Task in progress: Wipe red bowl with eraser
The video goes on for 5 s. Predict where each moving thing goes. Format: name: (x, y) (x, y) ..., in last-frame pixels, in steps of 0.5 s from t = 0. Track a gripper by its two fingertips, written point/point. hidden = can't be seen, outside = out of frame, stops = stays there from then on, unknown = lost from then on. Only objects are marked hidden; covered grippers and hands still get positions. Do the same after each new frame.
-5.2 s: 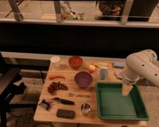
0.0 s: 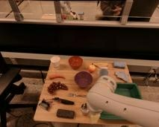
robot gripper with beige fingers: (94, 123)/(95, 113) (91, 124)/(93, 113) (89, 124)/(90, 113) (86, 124)/(88, 113) (83, 124)/(85, 113) (80, 125)/(82, 113) (78, 125)/(80, 113) (75, 125)/(77, 113) (72, 126)/(75, 113) (70, 126)/(72, 113) (67, 126)/(69, 113)

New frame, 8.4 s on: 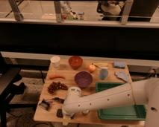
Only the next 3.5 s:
black rectangular eraser: (66, 114) (66, 114) (66, 114) (66, 114) (66, 114) (65, 114) (65, 113) (65, 110)
robot gripper with beige fingers: (65, 125)/(68, 111) (65, 124)/(68, 110) (65, 124)/(68, 110) (66, 124)/(68, 110) (66, 125)/(69, 111) (67, 120)/(68, 113) (67, 119)/(68, 112) (68, 117)/(69, 110)

